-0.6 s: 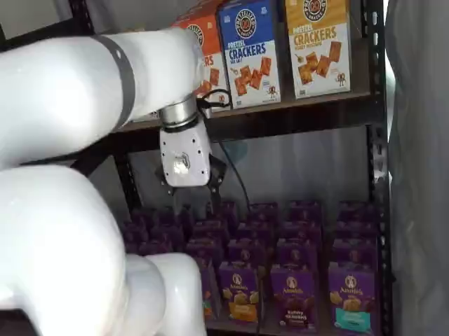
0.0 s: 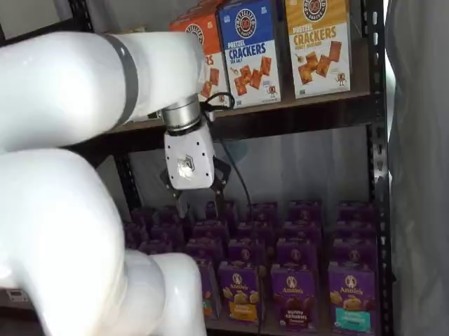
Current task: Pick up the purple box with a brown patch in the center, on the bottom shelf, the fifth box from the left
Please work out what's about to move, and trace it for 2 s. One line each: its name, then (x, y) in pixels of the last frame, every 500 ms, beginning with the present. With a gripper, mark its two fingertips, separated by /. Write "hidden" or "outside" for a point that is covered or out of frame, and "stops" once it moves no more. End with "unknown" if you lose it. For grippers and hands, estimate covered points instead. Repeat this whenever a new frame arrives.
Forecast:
gripper: (186, 212)/(220, 210) (195, 226)/(228, 227) (209, 246)/(240, 248) (226, 267)/(257, 270) (240, 278)/(269, 279)

